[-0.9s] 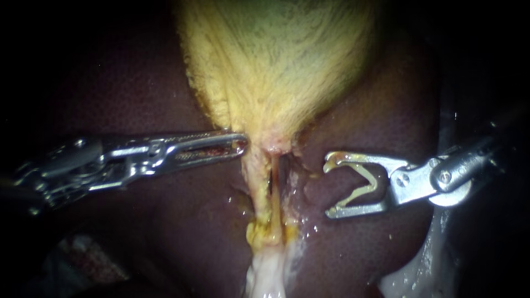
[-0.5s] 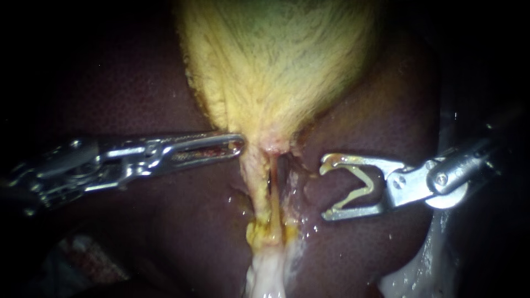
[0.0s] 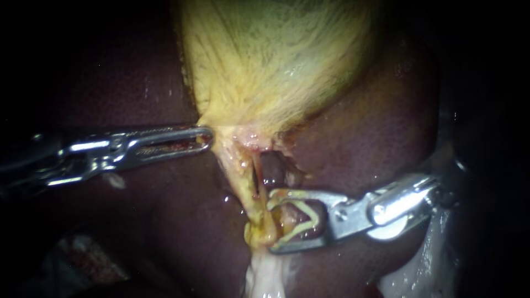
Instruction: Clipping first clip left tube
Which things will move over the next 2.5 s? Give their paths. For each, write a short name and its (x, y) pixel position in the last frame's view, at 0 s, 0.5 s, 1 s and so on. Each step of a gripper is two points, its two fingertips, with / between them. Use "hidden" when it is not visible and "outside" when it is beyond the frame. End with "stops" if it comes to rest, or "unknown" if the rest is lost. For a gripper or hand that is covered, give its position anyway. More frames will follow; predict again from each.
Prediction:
pale yellow surgical clip: (295, 220) (268, 212) (264, 213) (260, 215) (250, 226) (246, 228)
left gripper: (214, 137)/(209, 129) (213, 141)/(207, 132) (214, 139)/(209, 131) (216, 138)/(210, 130) (222, 136)/(215, 128) (225, 135)/(218, 127)
right gripper: (270, 195)/(270, 250) (244, 187)/(246, 239) (244, 188)/(241, 239) (243, 189)/(236, 239) (230, 204)/(231, 251) (223, 218)/(225, 243)

